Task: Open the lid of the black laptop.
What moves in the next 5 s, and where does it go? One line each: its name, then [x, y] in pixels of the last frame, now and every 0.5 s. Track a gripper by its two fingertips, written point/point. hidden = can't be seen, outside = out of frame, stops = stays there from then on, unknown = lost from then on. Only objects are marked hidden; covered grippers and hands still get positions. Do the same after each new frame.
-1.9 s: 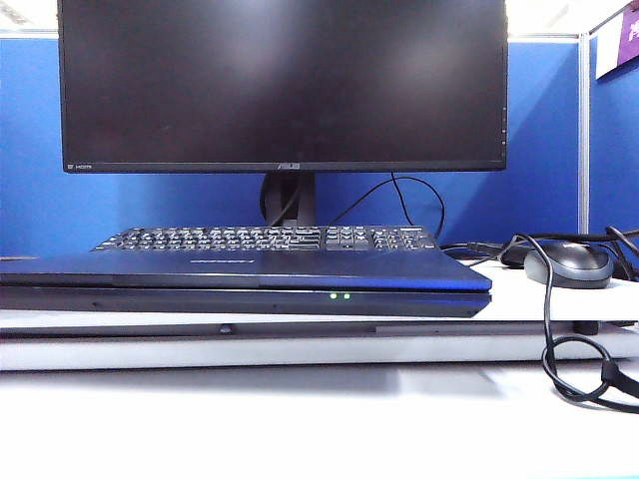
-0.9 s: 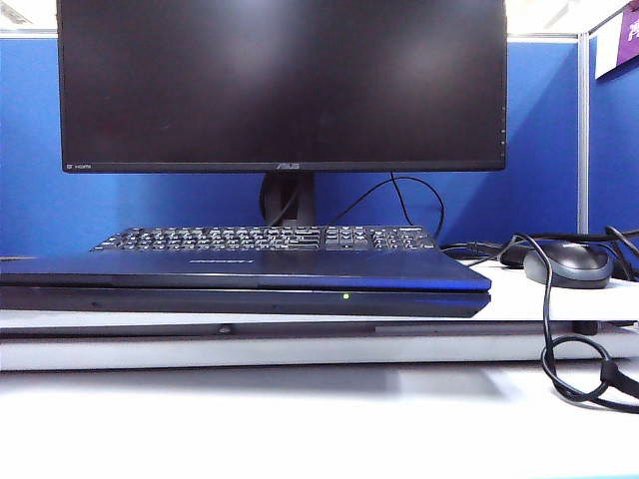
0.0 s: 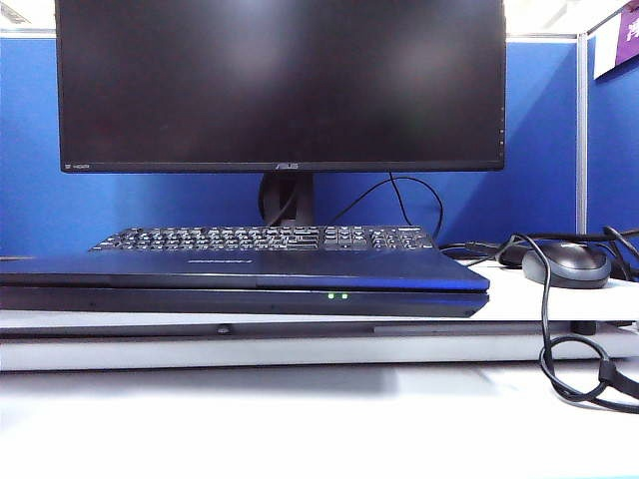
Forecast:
robot's left gripper: outside outside outside outside outside outside outside outside [25, 231]/[25, 231] [77, 254]/[77, 254] [78, 277]/[78, 277]
robot's right gripper: outside outside [473, 81]/[473, 81] [382, 191]/[382, 191] [378, 203]/[381, 205] [382, 184]/[385, 186] [387, 187]/[390, 188] [370, 184]/[372, 186] [357, 168]/[362, 172] [355, 172]/[360, 176] [351, 190]/[356, 193]

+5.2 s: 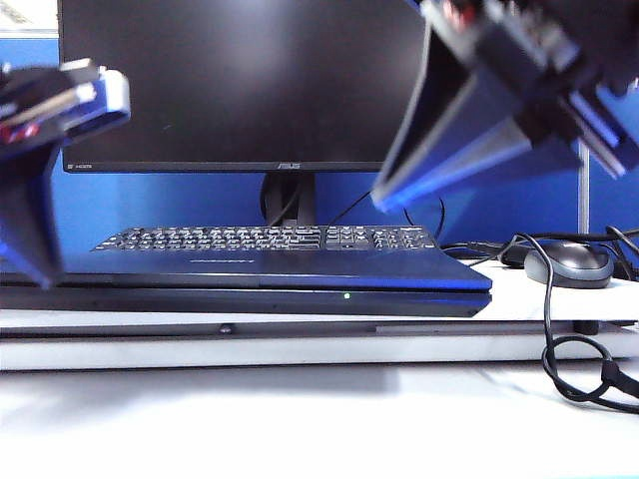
robot's left gripper: [75, 282]/[75, 282] [62, 307]/[62, 307] [68, 301]/[68, 301] [70, 300]/[70, 300] [70, 296]/[70, 296] [61, 304]/[61, 304] [64, 299]/[64, 299] [46, 331]/[46, 331] [49, 332]/[49, 332] [45, 257]/[45, 257] [42, 283]/[42, 283]
robot's right gripper: [365, 197]/[370, 200] [377, 288]/[381, 290] [408, 302]/[412, 303] [415, 302]/[419, 303] [407, 296]/[412, 298] [406, 295]/[410, 296] [405, 294]/[409, 296] [400, 289]/[404, 291] stops

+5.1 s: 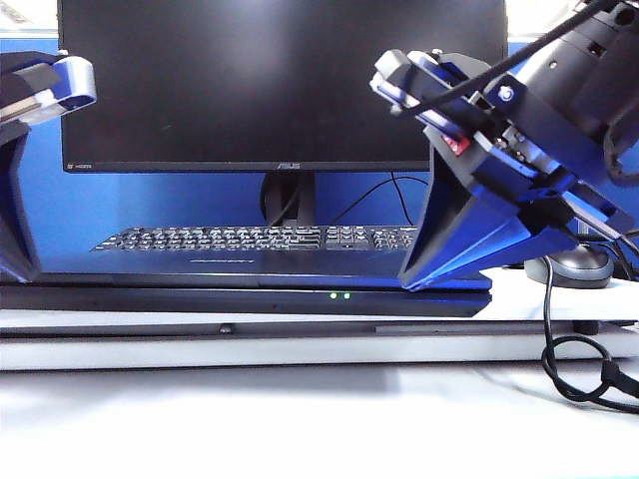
robot's left gripper: [42, 286]/[42, 286] [54, 294]/[54, 294] [65, 297]/[65, 297] [61, 299]/[61, 299] [63, 298]/[63, 298] stops
robot's right gripper: [398, 288]/[402, 290] [398, 288]/[402, 290] [398, 288]/[402, 289] [398, 288]/[402, 290] [390, 274]/[394, 276] [377, 281]/[378, 281] [391, 285]/[391, 285] [395, 299]/[395, 299] [400, 301]/[400, 301] [400, 298]/[400, 298] [403, 296]/[403, 296]

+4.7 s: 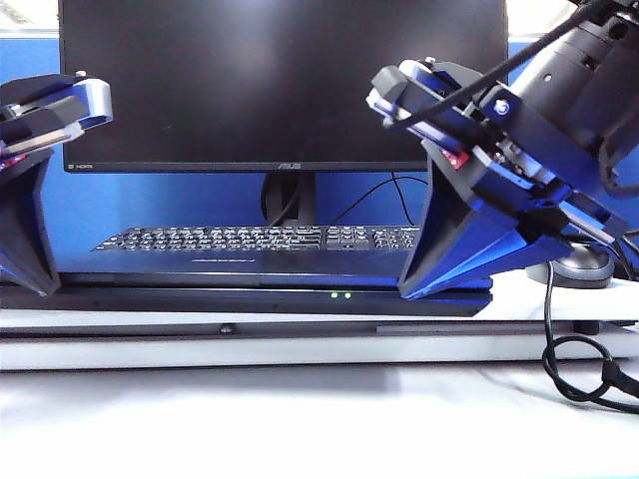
robot's left gripper: [65, 297]/[65, 297] [67, 295]/[67, 295] [73, 293]/[73, 293] [79, 289]/[79, 289] [84, 285]/[84, 285] [93, 278]/[93, 278] [94, 277]/[94, 277] [96, 276]/[96, 276] [99, 274]/[99, 274] [111, 257]/[111, 257] [111, 257]/[111, 257]
robot's right gripper: [399, 296]/[400, 297] [401, 295]/[402, 295] [402, 292]/[402, 292] [400, 287]/[401, 287] [397, 282]/[398, 282] [387, 211]/[387, 211] [340, 208]/[340, 208] [331, 243]/[331, 243] [364, 258]/[365, 258] [384, 266]/[384, 266] [380, 281]/[380, 281]

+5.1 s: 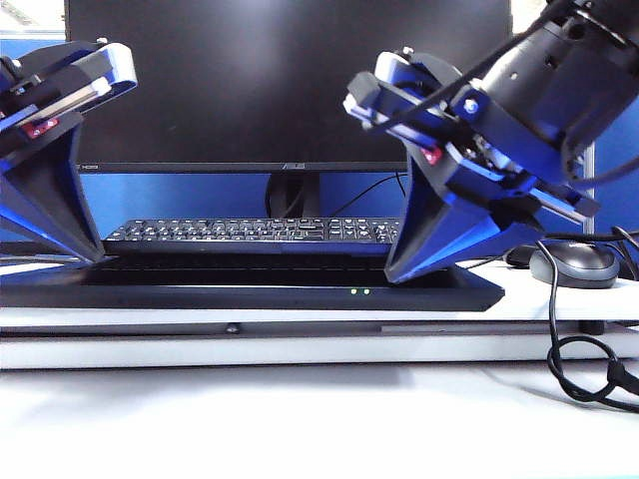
black laptop: [252, 275] [253, 272] [254, 253] [254, 202] [254, 183] [254, 173] [255, 169] [253, 174] stops
robot's left gripper: [111, 257]/[111, 257] [113, 256]/[113, 256] [124, 243]/[124, 243] [152, 152]/[152, 152] [167, 102]/[167, 102] [174, 61]/[174, 61] [186, 51]/[186, 51] [186, 30]/[186, 30] outside outside [163, 109]/[163, 109]
robot's right gripper: [384, 280]/[384, 280] [386, 278]/[386, 279] [365, 249]/[365, 249] [344, 153]/[344, 153] [362, 102]/[362, 102] [391, 74]/[391, 74] [387, 49]/[387, 49] outside outside outside [319, 23]/[319, 24]

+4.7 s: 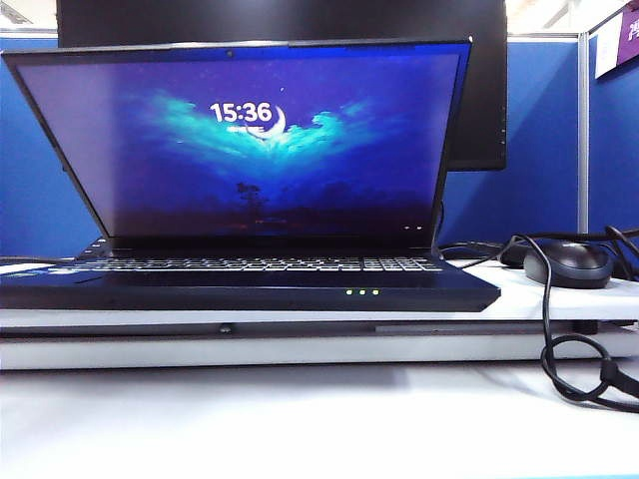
black laptop: [250, 177] [252, 177] [253, 175] [255, 171] [257, 169] [259, 169] [260, 170] stops
robot's left gripper: outside [150, 128]/[150, 128] [130, 108]/[130, 108] [129, 84]/[129, 84] [141, 52]/[141, 52] [162, 21]/[162, 21] [156, 1]/[156, 1] outside [163, 33]/[163, 33] [140, 41]/[140, 41] [157, 46]/[157, 46]
robot's right gripper: outside [332, 103]/[332, 103] [363, 112]/[363, 112] [373, 92]/[373, 92] [369, 73]/[369, 73] [391, 61]/[391, 61] [377, 75]/[378, 75] [376, 49]/[376, 49] [373, 46]/[373, 46] [373, 45]/[373, 45] [378, 41]/[379, 41]

